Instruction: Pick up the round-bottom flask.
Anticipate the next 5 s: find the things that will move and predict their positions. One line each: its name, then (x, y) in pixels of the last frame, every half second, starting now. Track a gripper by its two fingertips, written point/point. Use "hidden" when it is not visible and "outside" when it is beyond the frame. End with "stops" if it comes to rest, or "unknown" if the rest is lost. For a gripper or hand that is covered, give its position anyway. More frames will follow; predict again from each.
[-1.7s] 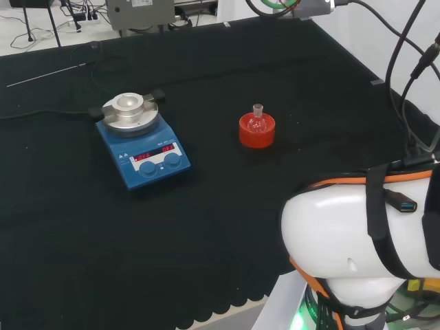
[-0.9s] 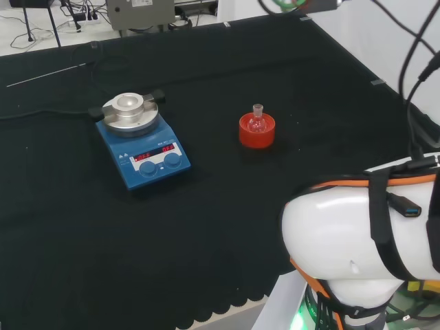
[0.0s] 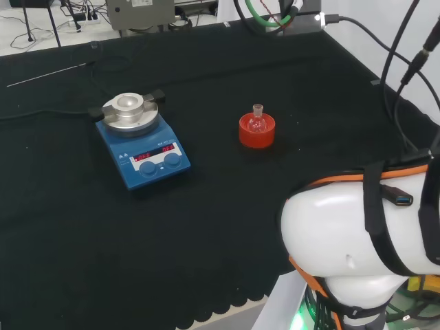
robot gripper with white fingers: outside (239, 17)/(254, 1) (248, 30)/(263, 12) (254, 52)/(268, 33) (255, 72)/(269, 53) (256, 90)/(270, 71) (251, 102)/(267, 83) (252, 107)/(267, 88) stops

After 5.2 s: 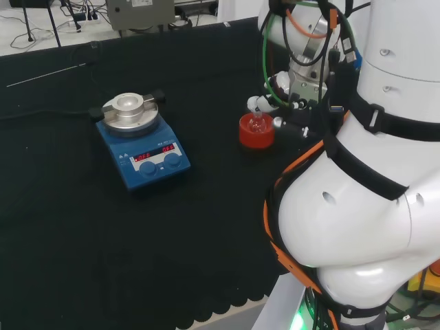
robot gripper with white fingers: (252, 105)/(267, 86) (252, 107)/(267, 87) (252, 110)/(266, 89) (252, 115)/(266, 93) (252, 119)/(266, 96) (250, 122)/(264, 99) (250, 121)/(263, 100) (250, 120)/(262, 99) (252, 119)/(264, 98) (250, 120)/(263, 100) (249, 120)/(261, 100)

